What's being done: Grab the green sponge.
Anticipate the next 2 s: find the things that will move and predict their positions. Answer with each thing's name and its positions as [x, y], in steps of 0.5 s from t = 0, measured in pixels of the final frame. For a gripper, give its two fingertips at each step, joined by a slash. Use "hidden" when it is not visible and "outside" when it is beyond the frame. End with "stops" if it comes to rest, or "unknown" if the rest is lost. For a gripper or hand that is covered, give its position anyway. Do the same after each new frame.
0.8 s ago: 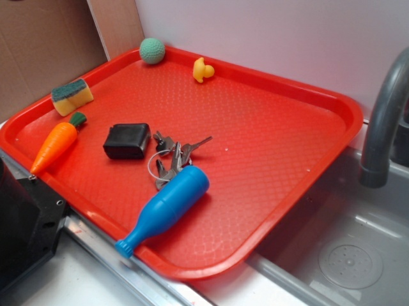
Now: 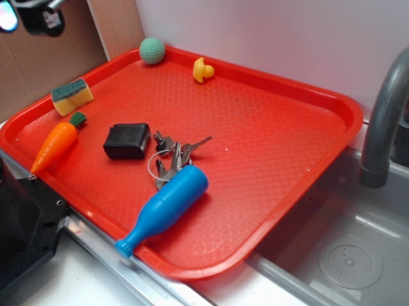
green and yellow sponge: [72, 97] [72, 97] [79, 97] [84, 94] [80, 86]
orange toy carrot: [58, 142] [58, 142] [59, 142] [65, 142] [79, 142]
robot's right gripper: [13, 35]/[53, 38] [27, 78]/[67, 74] [50, 107]/[87, 103] [81, 105]/[109, 105] [77, 70]/[96, 71]

